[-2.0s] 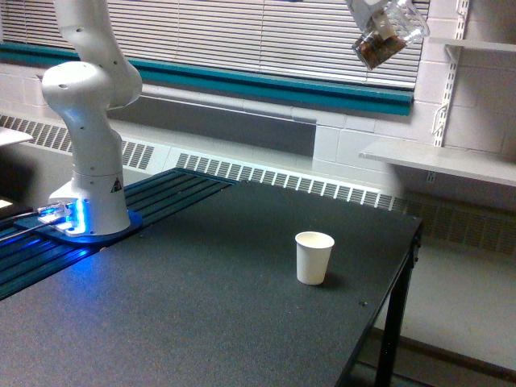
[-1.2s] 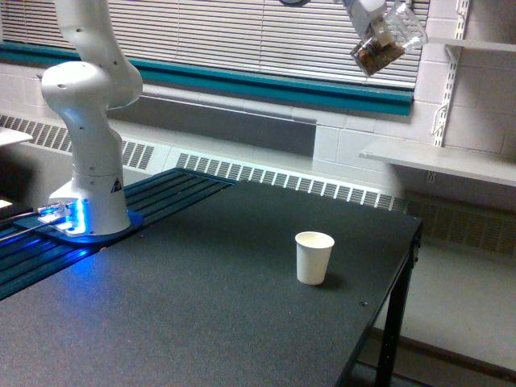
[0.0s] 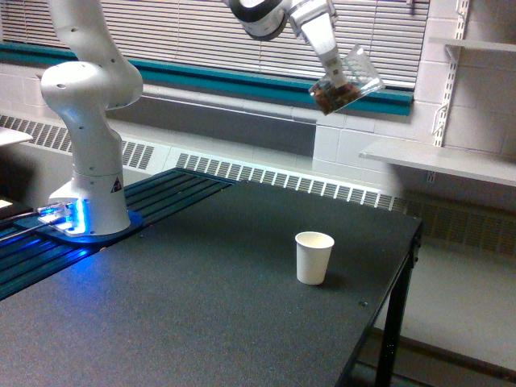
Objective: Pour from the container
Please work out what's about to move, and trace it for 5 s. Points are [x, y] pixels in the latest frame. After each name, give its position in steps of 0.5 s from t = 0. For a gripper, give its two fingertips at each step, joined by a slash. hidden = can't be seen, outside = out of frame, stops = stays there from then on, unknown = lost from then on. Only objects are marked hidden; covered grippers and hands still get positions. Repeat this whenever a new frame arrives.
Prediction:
clear plastic jar: [347, 81] [328, 100] [308, 118] [292, 133] [279, 147] [269, 161] [263, 169] [261, 174] [262, 176] [265, 178] [265, 182]
brown almonds: [334, 97] [315, 114] [296, 131] [279, 146] [268, 159] [258, 171] [254, 178] [253, 183] [254, 185] [258, 187] [259, 190]
gripper: [345, 89]/[345, 89] [324, 108]/[325, 108] [304, 127]/[305, 127] [289, 140]/[290, 140] [277, 154]/[278, 154] [266, 167]/[268, 167] [262, 173]/[263, 174] [258, 179]/[260, 179] [259, 181]/[260, 181] [263, 182]/[264, 183] [263, 186]/[264, 186]

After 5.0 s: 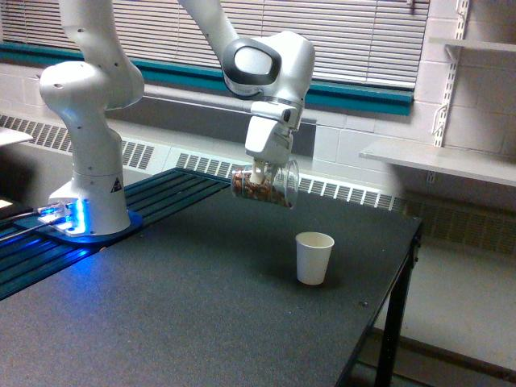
clear plastic jar: [265, 182] [268, 185] [268, 188] [269, 189] [271, 189] [272, 188] [273, 188] stops
brown almonds: [259, 190] [261, 194] [264, 198] [265, 199] [265, 199] [266, 199] [268, 198] [268, 198] [269, 199] [274, 200] [278, 202]
gripper: [263, 186]/[264, 186] [265, 189]/[266, 189] [264, 192]/[265, 192] [266, 193]/[267, 193] [268, 191]/[269, 192] [269, 190]/[270, 190] [270, 190]/[271, 190] stops

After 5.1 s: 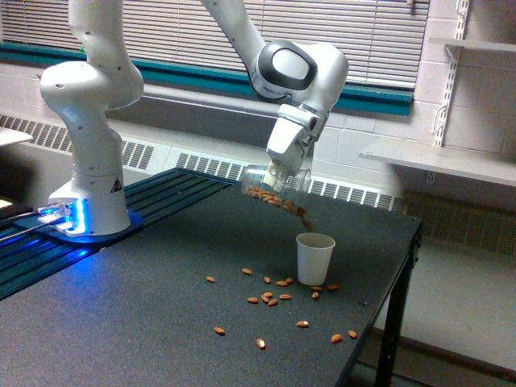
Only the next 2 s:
brown almonds: [278, 202] [282, 208] [294, 230] [305, 257] [307, 273]

